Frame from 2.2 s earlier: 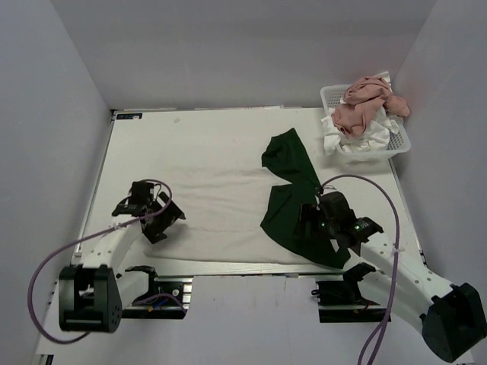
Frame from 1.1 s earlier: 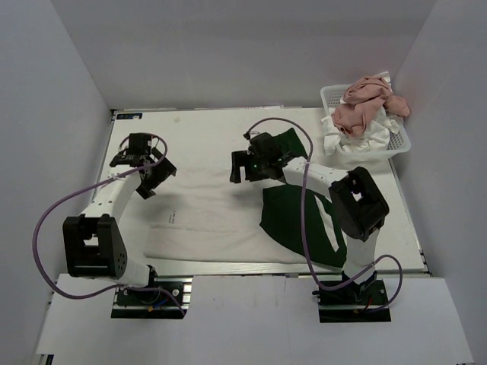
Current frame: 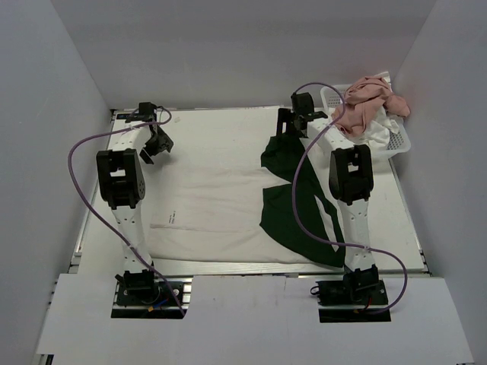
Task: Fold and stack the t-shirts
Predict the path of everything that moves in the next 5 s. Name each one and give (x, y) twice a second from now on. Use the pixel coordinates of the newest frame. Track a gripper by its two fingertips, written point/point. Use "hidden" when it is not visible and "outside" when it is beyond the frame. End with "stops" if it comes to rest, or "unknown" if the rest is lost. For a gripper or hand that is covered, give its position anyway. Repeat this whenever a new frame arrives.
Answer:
white and green printed t-shirt: (245, 210) (245, 210) (245, 210) (245, 210) (245, 211) (245, 215) (246, 222) (246, 228) (247, 227) (247, 228) (238, 198)
robot's left gripper: (153, 163)/(167, 152) (162, 160)/(167, 157) (160, 170)/(164, 168) (168, 168)/(168, 168) (166, 176)/(166, 176) (158, 186)/(158, 186) (150, 190)/(150, 190) (144, 209)/(148, 204) (143, 214)/(159, 194) (163, 219)/(181, 203) (169, 232)/(188, 217)
robot's right gripper: (280, 134)/(300, 135) (284, 133)/(303, 134) (284, 134)/(303, 135) (289, 134)/(289, 134) (294, 140)/(294, 140) (307, 163)/(307, 163) (331, 182)/(331, 182) (334, 213)/(337, 214) (321, 213)/(343, 223) (290, 212)/(311, 218) (265, 152)/(283, 159)

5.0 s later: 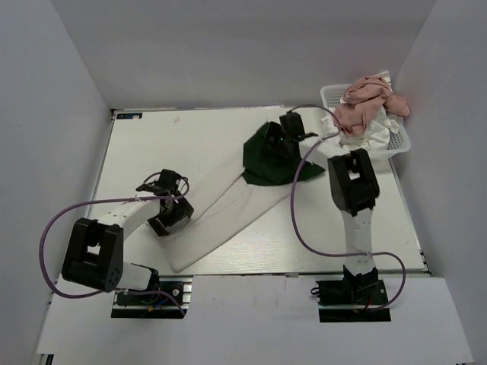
white and green printed t-shirt: (237, 195) (235, 190) (254, 195) (262, 197) (263, 197) (263, 197) (263, 197) (263, 197) (263, 193) (263, 178) (263, 170)
robot's left gripper: (170, 233)/(189, 219) (192, 244)/(215, 234) (239, 258)/(264, 259) (236, 262)/(262, 266) (209, 267)/(235, 269) (224, 263)/(227, 263) (226, 264)/(229, 264) (232, 269)/(232, 269) (238, 254)/(238, 254) (238, 209)/(238, 209) (234, 177)/(234, 177)
robot's right gripper: (263, 148)/(281, 154) (244, 130)/(260, 134) (242, 128)/(258, 131) (259, 126)/(279, 126) (290, 212)/(312, 215) (285, 260)/(306, 261) (282, 274)/(290, 275) (286, 275)/(286, 275) (282, 255)/(282, 255) (284, 213)/(284, 213) (285, 181)/(286, 181)

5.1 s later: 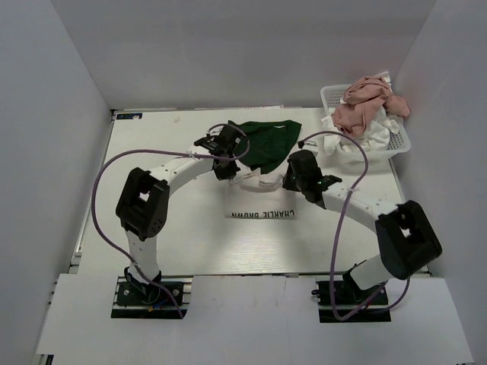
white and green printed t-shirt: (263, 169) (263, 167) (263, 167) (263, 167) (263, 167) (263, 167) (263, 168) (265, 179) (266, 171) (264, 164) (263, 161)
robot's left gripper: (231, 177)/(231, 177) (215, 170)/(234, 162) (187, 207)/(210, 197) (184, 209)/(207, 199) (207, 212)/(229, 206) (228, 212)/(233, 211) (233, 215)/(233, 215) (237, 210)/(237, 210) (235, 162)/(235, 162) (228, 141)/(228, 141) (209, 135)/(230, 128)
robot's right gripper: (285, 179)/(285, 179) (260, 165)/(280, 167) (245, 189)/(262, 187) (238, 133)/(257, 133) (278, 168)/(297, 173) (283, 203)/(300, 210) (290, 210)/(290, 210) (302, 209)/(302, 209) (301, 166)/(301, 166) (289, 140)/(289, 140) (282, 128)/(300, 137)

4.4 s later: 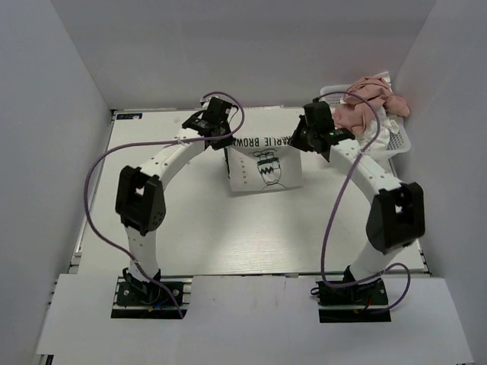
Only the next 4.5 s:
white and green printed t-shirt: (264, 164) (263, 161) (263, 160) (260, 161) (258, 162) (256, 163) (234, 157) (176, 139) (153, 132) (151, 131)
robot's left gripper: (228, 143)/(228, 143) (210, 136)/(230, 129) (236, 150)/(255, 145) (233, 172)/(251, 167) (209, 160)/(231, 158) (215, 162)/(228, 162) (210, 154)/(210, 154) (141, 140)/(141, 140) (114, 126)/(122, 127) (112, 123)/(133, 123)
robot's right gripper: (291, 142)/(291, 142) (281, 128)/(299, 137) (275, 142)/(291, 151) (274, 161)/(289, 171) (283, 167)/(299, 169) (291, 175)/(310, 174) (301, 177)/(321, 177) (309, 175)/(330, 178) (313, 175)/(334, 179) (312, 179)/(333, 185)

